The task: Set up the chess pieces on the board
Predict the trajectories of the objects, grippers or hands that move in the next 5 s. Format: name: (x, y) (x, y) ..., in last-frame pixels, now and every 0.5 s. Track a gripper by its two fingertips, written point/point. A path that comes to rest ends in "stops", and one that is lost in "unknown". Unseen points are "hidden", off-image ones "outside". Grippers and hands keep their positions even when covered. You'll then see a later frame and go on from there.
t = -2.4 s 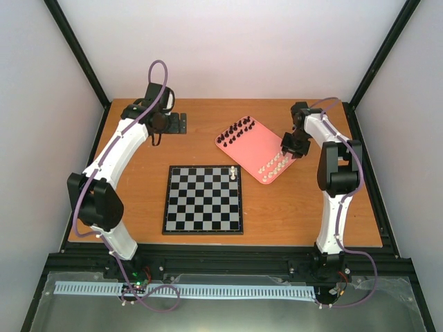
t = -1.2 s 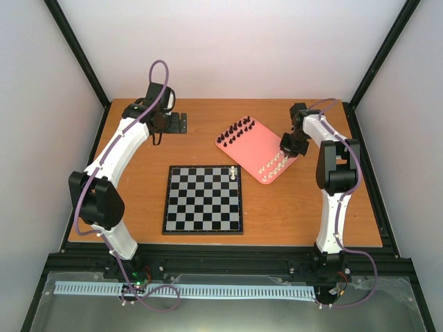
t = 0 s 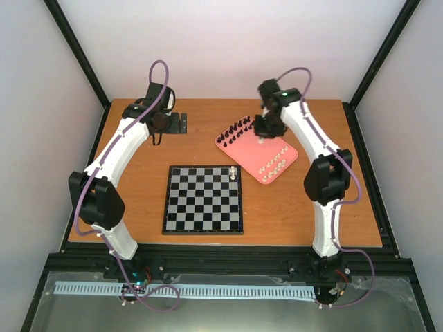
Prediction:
white chess bishop: (261, 140) (244, 166) (236, 178) (235, 181) stops
robot's right gripper: (261, 137)/(262, 137) (240, 171)/(240, 171) (232, 176)/(232, 176) (233, 179)/(233, 179) (233, 180)/(233, 180) (229, 181)/(237, 180) (222, 174)/(237, 171) (265, 151)/(279, 153) (281, 157)/(292, 161) (280, 159)/(289, 163) (281, 159)/(287, 161)

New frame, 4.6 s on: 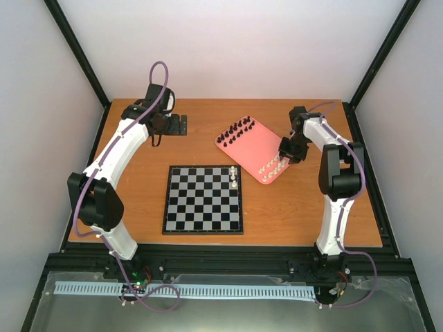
tall white chess piece: (283, 163) (283, 163) (283, 162) (285, 157) (288, 146) (252, 156) (244, 169) (239, 179) (234, 188) stops
robot's right gripper: (281, 160)/(289, 163) (281, 159)/(287, 161) (282, 159)/(286, 161) (283, 159)/(284, 160) (288, 145)/(289, 146) (253, 151)/(254, 151) (239, 182)/(240, 182) (232, 184)/(233, 183) (230, 186)/(231, 185) stops

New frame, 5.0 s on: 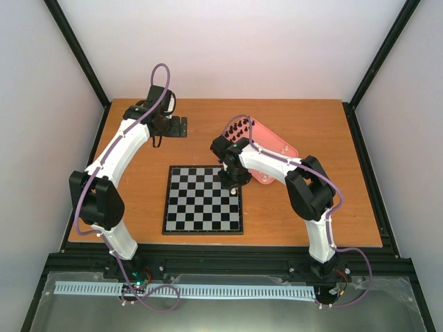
robot's right gripper: (229, 188)/(234, 186) (227, 188)/(236, 185) (227, 173)/(240, 169) (271, 158)/(282, 159) (275, 164)/(283, 165) (277, 166)/(286, 168) (275, 162)/(283, 164) stops

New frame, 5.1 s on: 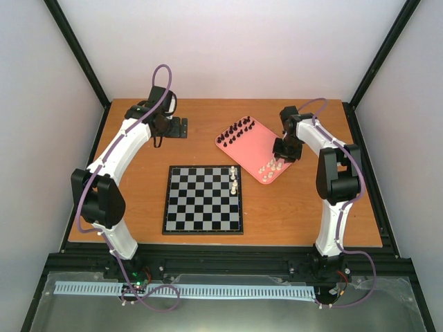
tall white chess piece: (279, 166) (279, 166) (279, 166) (265, 173) (251, 179) (238, 187) (236, 199) stops
robot's right gripper: (277, 160)/(284, 162) (277, 163)/(284, 165) (279, 165)/(281, 166) (283, 161)/(284, 161) (249, 163)/(251, 163) (235, 185)/(237, 185) (235, 197)/(236, 196) stops

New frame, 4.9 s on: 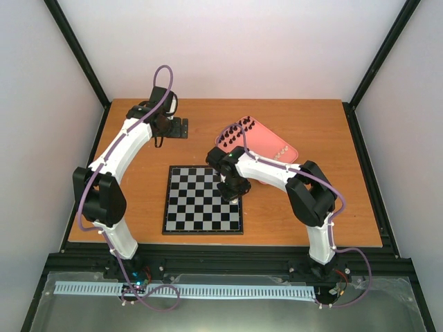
robot's right gripper: (233, 198)/(234, 197) (230, 197)/(234, 195) (229, 197)/(235, 194) (228, 195)/(239, 189) (249, 163)/(274, 160) (268, 159)/(282, 162) (265, 162)/(276, 165) (271, 165)/(281, 168) (272, 166)/(281, 169) (271, 167)/(278, 169) (273, 164)/(275, 164)

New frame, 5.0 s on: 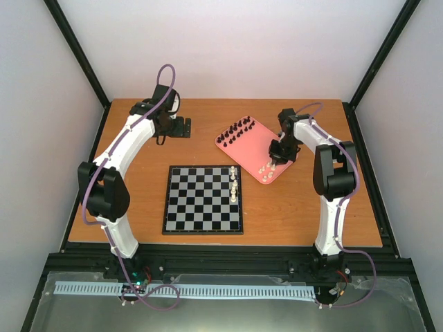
white chess bishop: (273, 167) (273, 167) (273, 167) (274, 159) (270, 161) (252, 191) (238, 205) (236, 209) stops
robot's right gripper: (273, 164)/(275, 164) (272, 164)/(277, 166) (272, 167)/(275, 168) (277, 166)/(277, 166) (265, 154)/(266, 154) (248, 187)/(248, 187) (237, 205)/(237, 205) stops

